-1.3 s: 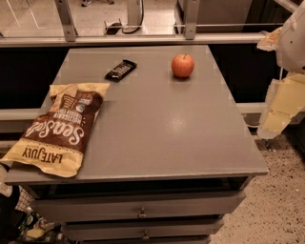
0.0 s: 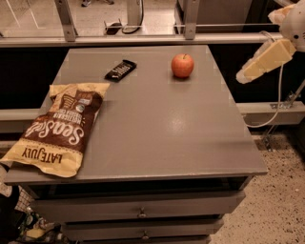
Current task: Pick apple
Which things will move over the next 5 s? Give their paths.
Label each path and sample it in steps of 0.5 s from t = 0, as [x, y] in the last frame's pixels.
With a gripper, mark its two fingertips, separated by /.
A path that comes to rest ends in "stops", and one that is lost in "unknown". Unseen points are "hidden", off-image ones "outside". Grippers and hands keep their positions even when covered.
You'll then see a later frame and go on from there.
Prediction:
robot gripper: [240, 78]/[270, 17] [226, 74]/[256, 20] [212, 69]/[242, 22] [200, 67]/[228, 27] [189, 71]/[217, 35] [178, 75]/[206, 43] [173, 77]/[199, 49] [170, 74]/[183, 56] [169, 72]/[176, 59] stops

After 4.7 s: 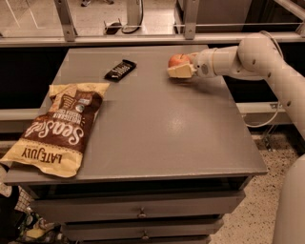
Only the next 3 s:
red apple: [180, 66] [180, 66] [180, 66] [179, 66] [179, 66] [180, 56] [183, 48]
robot gripper: [169, 72]/[174, 60] [169, 72]/[174, 60] [169, 72]/[174, 60] [168, 72]/[174, 60] [168, 72]/[173, 60] [169, 64]/[175, 51] [171, 57]/[177, 43]

